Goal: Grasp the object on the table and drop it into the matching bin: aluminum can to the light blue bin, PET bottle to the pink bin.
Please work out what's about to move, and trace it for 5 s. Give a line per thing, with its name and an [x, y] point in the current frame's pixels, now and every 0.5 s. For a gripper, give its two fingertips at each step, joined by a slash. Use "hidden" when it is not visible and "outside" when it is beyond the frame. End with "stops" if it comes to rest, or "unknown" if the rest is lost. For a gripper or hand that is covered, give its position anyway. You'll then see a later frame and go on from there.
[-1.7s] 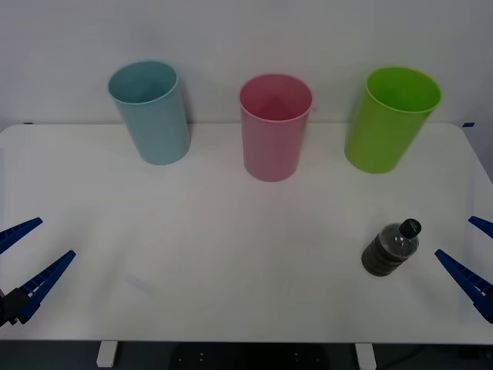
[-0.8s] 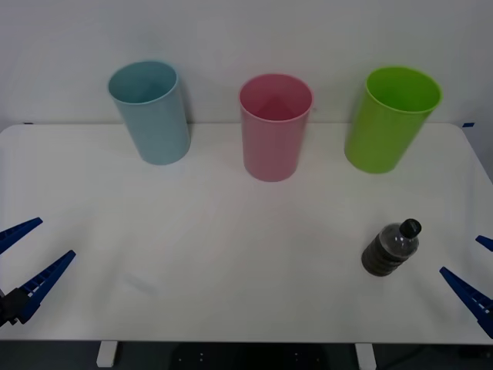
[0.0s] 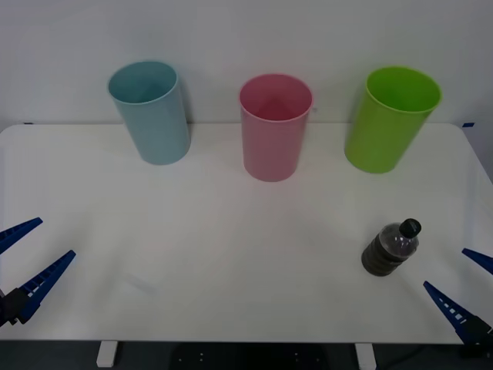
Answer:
PET bottle with dark drink: [391, 249] [391, 249] [391, 249] [391, 249] [391, 249] [390, 246] [389, 237] [390, 204] [392, 170] [380, 125] [362, 83]
right gripper: [425, 283]/[464, 251] [403, 279]/[438, 247] [381, 272]/[414, 240] [365, 262]/[397, 231] [362, 253]/[389, 228] [366, 247]/[386, 229] [366, 239]/[387, 221] [364, 208]/[386, 191] [363, 175]/[385, 160] [350, 134]/[373, 119] [333, 93]/[357, 80]

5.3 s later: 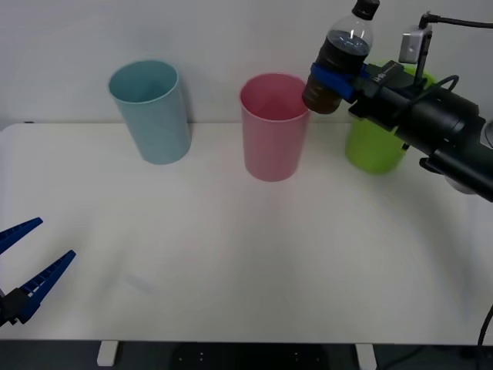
PET bottle with dark drink: [340, 59] [312, 42] [296, 70] [280, 101] [268, 124] stops
right gripper: [313, 68]/[337, 56] [290, 54]/[314, 43] [275, 53]/[304, 39] [260, 54]/[294, 36] [251, 55]/[288, 35] [263, 62]/[299, 42] [290, 82]/[326, 60] [325, 121]/[361, 93] [355, 168]/[393, 133] [381, 208]/[418, 170] [406, 247]/[443, 207]

